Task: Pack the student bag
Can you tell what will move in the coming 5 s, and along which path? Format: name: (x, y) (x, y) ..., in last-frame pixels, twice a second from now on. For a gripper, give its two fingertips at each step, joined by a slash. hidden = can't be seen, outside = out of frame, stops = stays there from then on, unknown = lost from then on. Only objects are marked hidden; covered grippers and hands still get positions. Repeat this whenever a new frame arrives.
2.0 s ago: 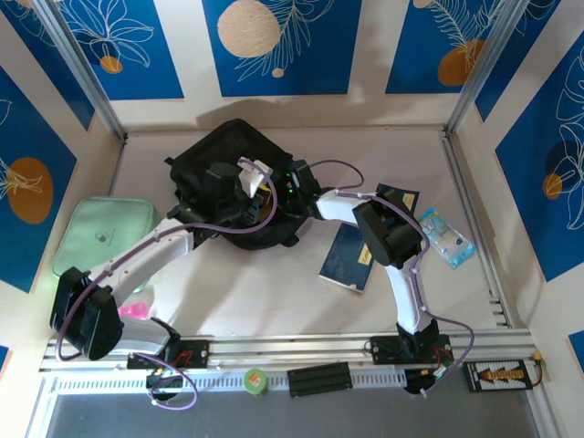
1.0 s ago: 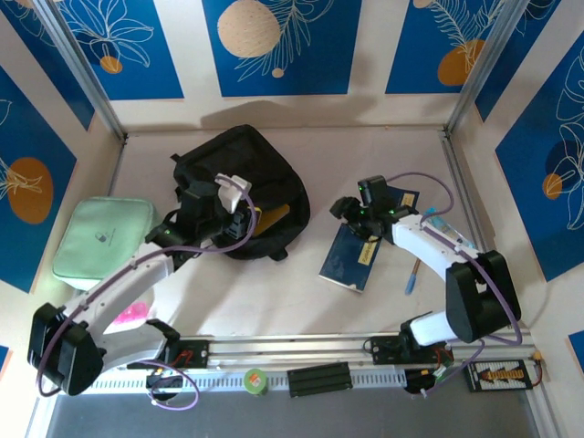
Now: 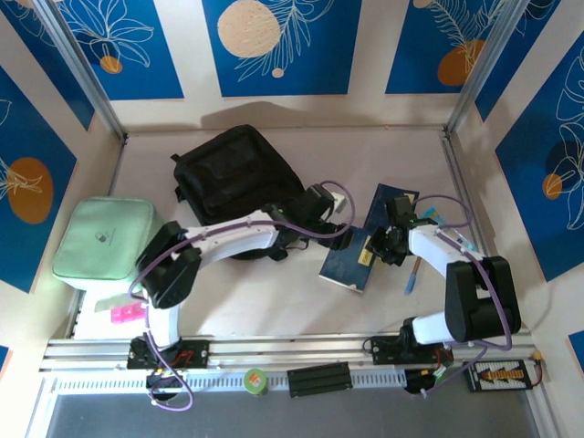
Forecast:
blue notebook with yellow label: (350, 258) (350, 258) (350, 258) (350, 258) (352, 256) (357, 252) (348, 235) (316, 171) (305, 160) (295, 149) (296, 149)
robot's left gripper: (325, 228)/(344, 238) (325, 244)/(340, 250) (328, 249)/(338, 253) (329, 250)/(341, 253) (332, 250)/(343, 249) (345, 245)/(351, 244) (341, 237)/(341, 237) (295, 166)/(295, 166) (287, 152)/(288, 151) (281, 152)/(281, 151) (265, 167)/(272, 158)
robot's right gripper: (369, 251)/(378, 256) (368, 255)/(376, 261) (365, 258)/(371, 264) (364, 259)/(371, 267) (365, 259)/(371, 266) (366, 259)/(372, 266) (363, 246)/(374, 258) (345, 198)/(352, 217) (316, 170)/(314, 195) (305, 158)/(301, 169) (307, 164)/(306, 166)

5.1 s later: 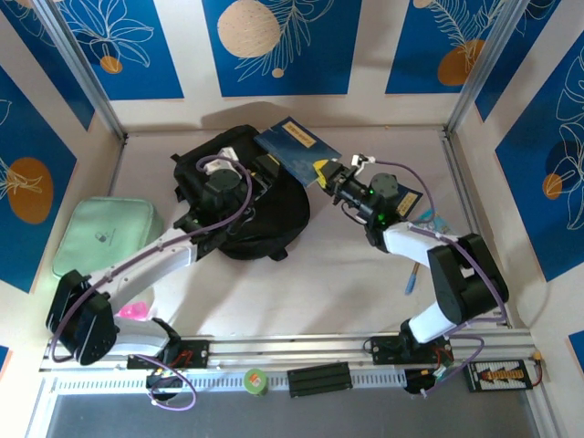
blue notebook with yellow label: (297, 151) (329, 171) (329, 185) (330, 192) (349, 196) (335, 202) (323, 204) (290, 200) hidden hidden hidden
yellow book: hidden hidden hidden (262, 217) (263, 213) (266, 204) (268, 199) hidden hidden hidden hidden
robot's left gripper: (258, 174)/(271, 161) (249, 204)/(276, 217) (245, 217)/(259, 238) (248, 215)/(252, 222) (248, 203)/(249, 204) (248, 165)/(249, 165) (249, 182)/(250, 182) (255, 183)/(256, 183) (256, 180)/(256, 181) (253, 183)/(254, 183) (250, 188)/(250, 188)
robot's right gripper: (314, 166)/(314, 168) (343, 187)/(344, 188) (348, 200)/(349, 201) (348, 207)/(349, 207) (364, 207)/(366, 208) (351, 221)/(351, 223) (342, 209)/(343, 211) (307, 196)/(308, 198) (269, 199)/(270, 201) (262, 196)/(269, 206) (302, 195)/(311, 209)

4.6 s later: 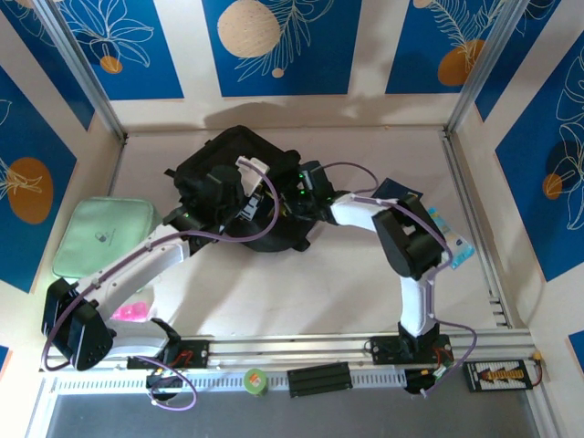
blue notebook with yellow label: (390, 208) (390, 208) (390, 208) (376, 224) (358, 250) (357, 255) (357, 255) (356, 255) (356, 255) (360, 253) (361, 250)
robot's left gripper: (253, 183)/(253, 183) (247, 194)/(256, 200) (243, 200)/(272, 216) (251, 184)/(281, 196) (302, 194)/(327, 204) (327, 223)/(350, 232) (331, 246)/(346, 251) (329, 251)/(341, 254) (332, 253)/(343, 255) (339, 245)/(349, 244) (339, 245)/(348, 244)
robot's right gripper: (267, 194)/(275, 206) (321, 193)/(331, 209) (364, 175)/(379, 192) (357, 190)/(372, 205) (332, 232)/(346, 248) (370, 234)/(386, 250) (373, 249)/(384, 260) (374, 253)/(380, 259) stops

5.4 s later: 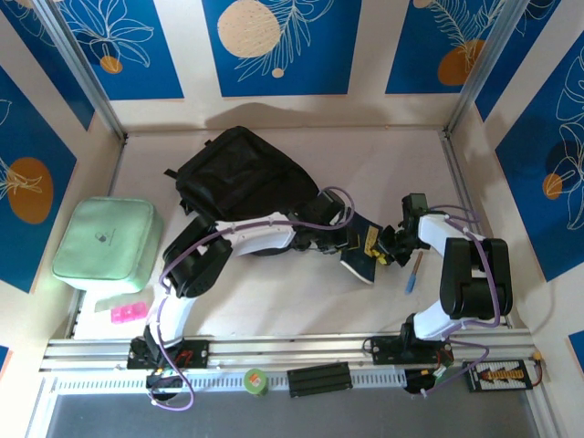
blue notebook with yellow label: (361, 247) (358, 241) (332, 203) (308, 163) (309, 155) (309, 159) (328, 168) (350, 176) (365, 181) (378, 183) (379, 188)
robot's left gripper: (349, 248)/(356, 247) (350, 245)/(352, 245) (318, 190)/(320, 189) (303, 173)/(304, 171) (304, 163)/(305, 161) (299, 169)/(304, 161) (264, 181)/(294, 184) (265, 195)/(287, 220) (283, 210)/(289, 228) (286, 212)/(286, 214) (284, 204)/(284, 205)
robot's right gripper: (371, 254)/(374, 258) (371, 250)/(377, 257) (361, 201)/(368, 219) (324, 184)/(325, 204) (320, 171)/(318, 182) (317, 174)/(317, 176) (336, 183)/(337, 185) (358, 192)/(359, 194) (373, 194)/(374, 196) (381, 198)/(382, 200) (385, 201)/(386, 203)

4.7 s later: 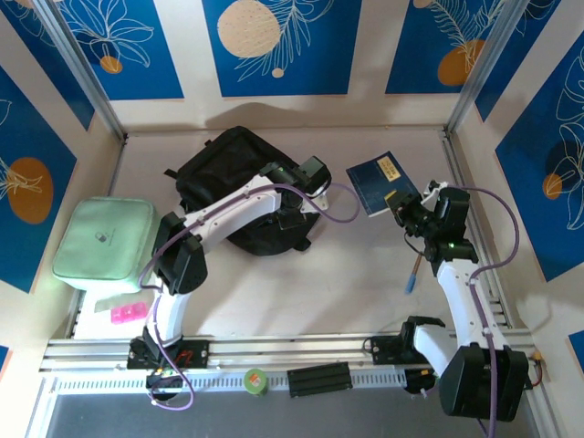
black backpack: (249, 190) (252, 190) (253, 191) (253, 191) (254, 192) (255, 192) (257, 193) (257, 193) (258, 193) stops
blue notebook with yellow label: (382, 183) (376, 191) (331, 208) (293, 199) hidden hidden hidden hidden hidden hidden hidden
robot's left gripper: (285, 213)/(286, 214) (278, 187)/(278, 188) (278, 186)/(279, 187) (280, 187)/(280, 187) (278, 185)/(279, 186) (277, 184)/(277, 184) (285, 189)/(305, 207) (213, 191)/(243, 191) (201, 237)/(212, 225) (217, 224)/(221, 217) (227, 204)/(227, 203)
robot's right gripper: (385, 198)/(386, 200) (380, 205)/(381, 207) (340, 222)/(341, 224) (307, 201)/(309, 203) (281, 199)/(282, 201) (283, 196)/(292, 209) (335, 201)/(343, 218) (337, 198)/(354, 210) (308, 200)/(327, 205) (303, 200)/(322, 204) (270, 207)/(287, 202)

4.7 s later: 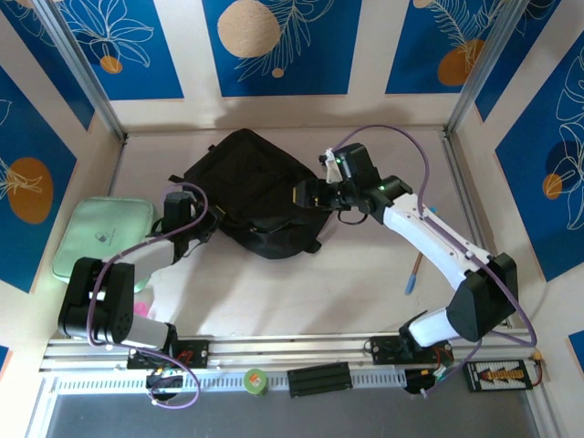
black backpack: (258, 193) (265, 192) (272, 191) (275, 190) (275, 190) (276, 190) (277, 189) stops
robot's left gripper: (221, 215)/(221, 215) (235, 198)/(236, 198) (241, 200)/(241, 200) (241, 198)/(241, 198) (242, 199)/(242, 199) (242, 198)/(243, 198) (243, 197)/(243, 197) (242, 199)/(242, 198) stops
robot's right gripper: (295, 199)/(314, 200) (260, 216)/(271, 210) (261, 221)/(267, 217) (262, 223)/(268, 219) (268, 229)/(273, 225) (266, 228)/(274, 223) (283, 218)/(285, 218) (294, 222)/(295, 222) (310, 223)/(311, 223) (293, 220)/(294, 220) (289, 217)/(290, 217)

